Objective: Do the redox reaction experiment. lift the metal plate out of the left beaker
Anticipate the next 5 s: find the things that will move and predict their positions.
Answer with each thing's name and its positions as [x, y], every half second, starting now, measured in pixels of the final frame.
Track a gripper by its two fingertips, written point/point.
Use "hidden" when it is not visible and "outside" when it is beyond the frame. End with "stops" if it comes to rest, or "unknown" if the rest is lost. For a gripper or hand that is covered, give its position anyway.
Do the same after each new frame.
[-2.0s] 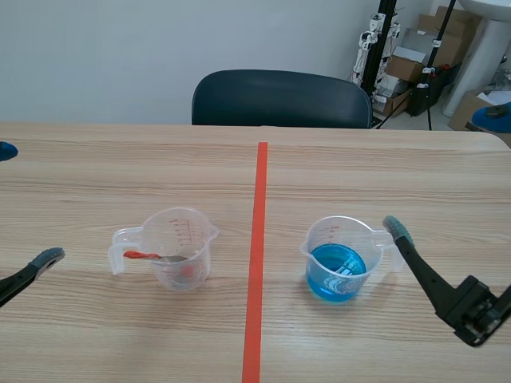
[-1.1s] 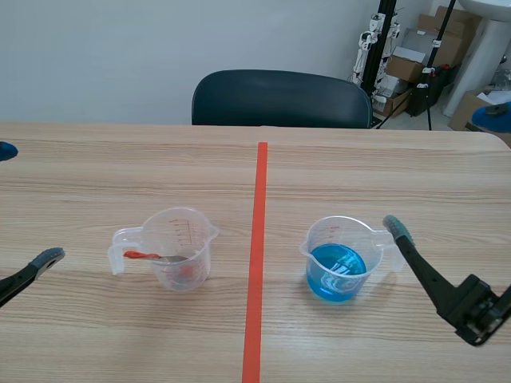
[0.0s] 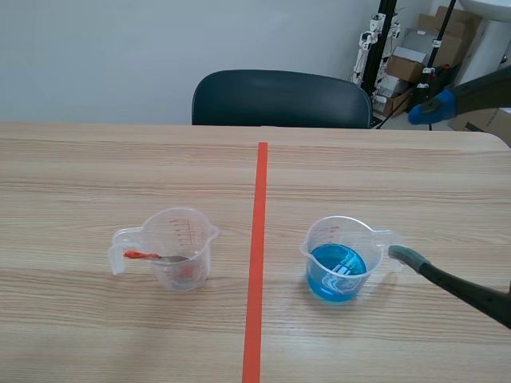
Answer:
robot's left gripper: outside outside outside outside outside outside [3, 342]/outside [4, 334]/outside stops
robot's right gripper: [405, 241]/[428, 117] [423, 240]/[433, 113] [429, 238]/[439, 112] [431, 219]/[451, 98] [434, 230]/[449, 113] [444, 211]/[492, 101] [445, 187]/[500, 89] [424, 152]/[485, 59] [396, 168]/[439, 71] [316, 232]/[343, 143] [284, 259]/[296, 160]

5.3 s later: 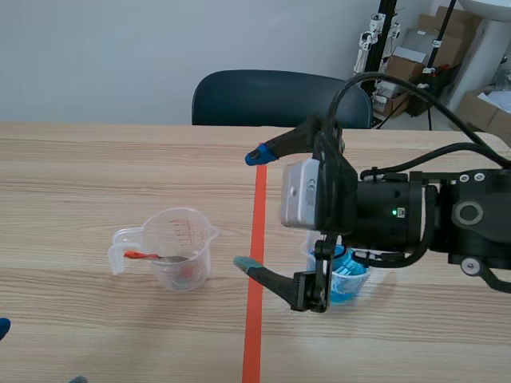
metal plate with red tag: [168, 259] [168, 259] [168, 259] [169, 259] [169, 259] [170, 259] [171, 259] [170, 256] [168, 245] [165, 234] [161, 222]
robot's right gripper: [245, 253]/[258, 161] [206, 276]/[212, 187] [178, 276]/[184, 187] [175, 278]/[175, 220] [169, 268]/[170, 230] [170, 254]/[170, 243] [171, 249]/[172, 247] [171, 244]/[171, 242] [171, 232]/[172, 230] [168, 205]/[169, 203] [164, 188]/[165, 186]

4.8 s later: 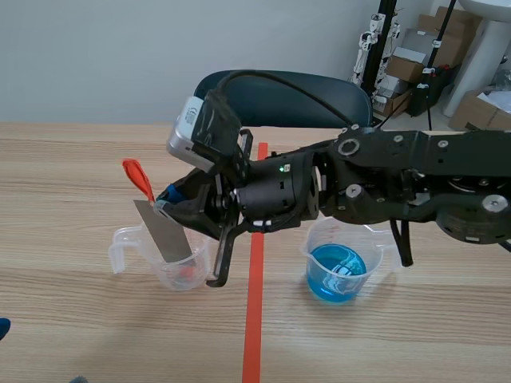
metal plate with red tag: [163, 228] [159, 212] [156, 173] [155, 146] [156, 140] [159, 143] stops
robot's right gripper: [167, 202]/[168, 200] [163, 178]/[164, 176] [158, 135]/[158, 133] [162, 89]/[163, 88] [153, 88]/[154, 87] [155, 92]/[156, 91] stops

